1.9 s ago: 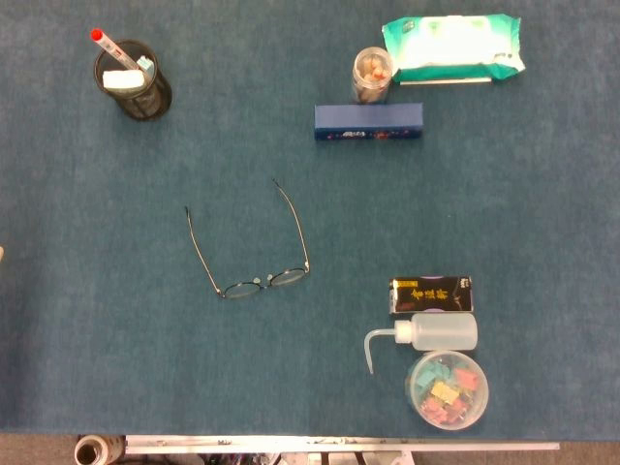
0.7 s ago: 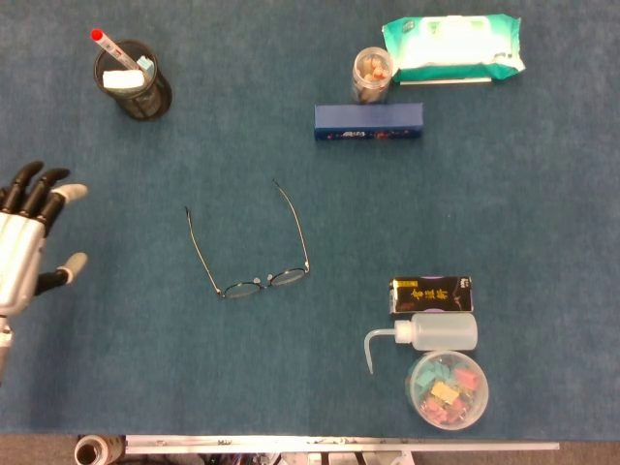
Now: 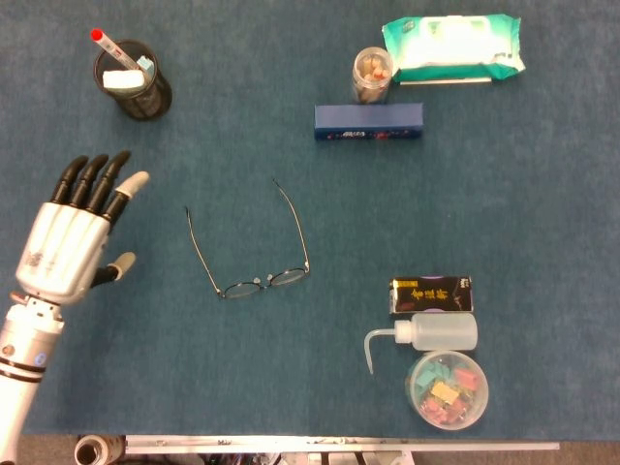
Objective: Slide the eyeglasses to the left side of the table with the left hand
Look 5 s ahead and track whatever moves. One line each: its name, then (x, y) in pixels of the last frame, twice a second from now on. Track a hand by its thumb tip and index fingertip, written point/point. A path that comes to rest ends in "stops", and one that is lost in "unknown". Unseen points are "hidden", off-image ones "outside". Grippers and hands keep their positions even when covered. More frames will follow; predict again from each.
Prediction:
thin-framed eyeglasses: (254, 255) (254, 255) (254, 255) (254, 255) (254, 255) (254, 257) (255, 257) (256, 258) (261, 263) (271, 285) (278, 296)
left robot hand: (133, 256)/(146, 175) (166, 264)/(197, 184) (192, 272)/(230, 197) (214, 274)/(255, 201) (221, 277)/(264, 205) (228, 288)/(274, 220) (233, 282)/(280, 212) (244, 285)/(292, 220) (253, 295)/(300, 234) (251, 321)/(304, 254) (243, 330)/(296, 268)

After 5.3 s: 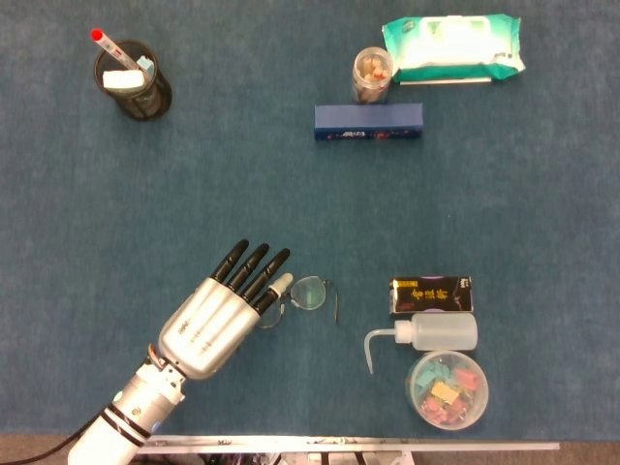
thin-framed eyeglasses: (283, 303) (283, 302) (283, 302) (283, 302) (283, 302) (283, 302) (283, 302) (283, 302) (282, 302) (272, 299) (249, 292)
left robot hand: (238, 336)/(291, 276) (221, 323)/(270, 256) (202, 312)/(246, 238) (187, 322)/(231, 247) (209, 338)/(252, 265) (239, 331)/(271, 255) (247, 322)/(274, 244) (254, 316)/(279, 239) (244, 306)/(269, 232) (224, 290)/(245, 217) (196, 271)/(211, 198)

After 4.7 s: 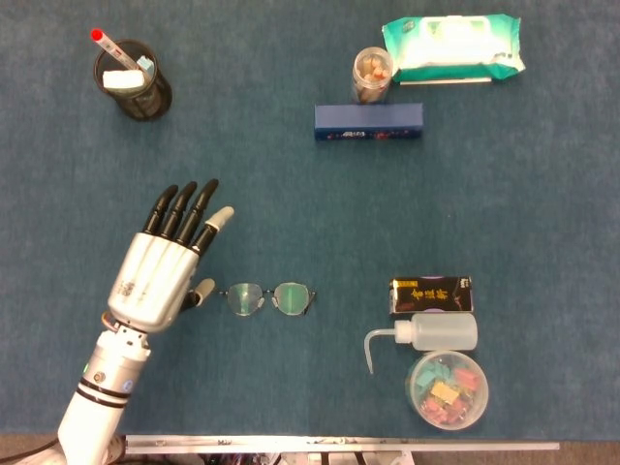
thin-framed eyeglasses: (264, 297) (234, 287) (198, 276) (179, 272) stops
left robot hand: (212, 282)/(232, 209) (179, 263)/(190, 190) (139, 252)/(139, 176) (128, 254)/(123, 177) (137, 261)/(133, 188) (126, 261)/(114, 186) (104, 243)/(87, 167) (103, 237)/(84, 162) (114, 248)/(100, 174) (140, 256)/(131, 183) (164, 263)/(160, 192)

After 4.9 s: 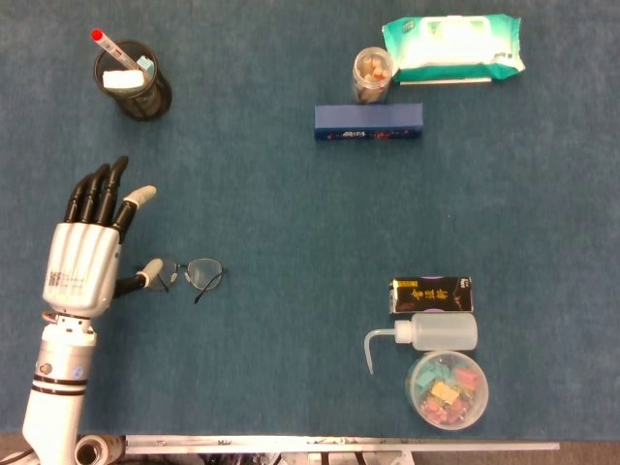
thin-framed eyeglasses: (180, 275) (173, 276) (168, 280) (163, 284) stops
left robot hand: (160, 262)/(154, 190) (175, 267)/(175, 198) (180, 270)/(184, 202) (183, 271)/(190, 205) (171, 267)/(176, 200) (141, 260)/(136, 187) (170, 293)/(175, 223) (205, 304)/(217, 237) (205, 294)/(219, 228) (188, 275)/(196, 207) (181, 270)/(187, 202)

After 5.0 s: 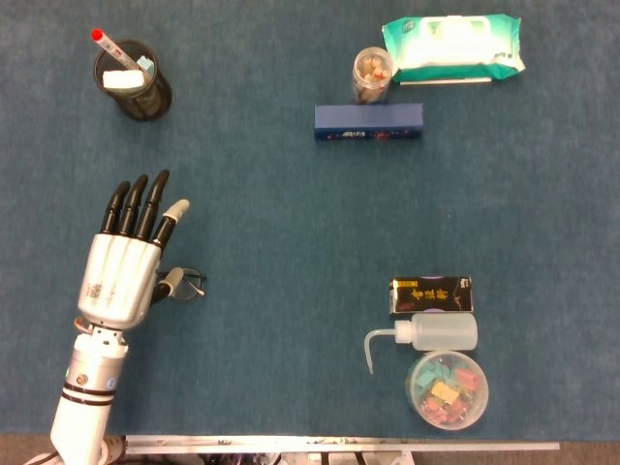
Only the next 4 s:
left robot hand: (181, 270)/(187, 202) (174, 272)/(182, 205) (168, 274)/(177, 208) (167, 276)/(177, 212) (156, 270)/(160, 203) (92, 254)/(85, 181) outside outside outside

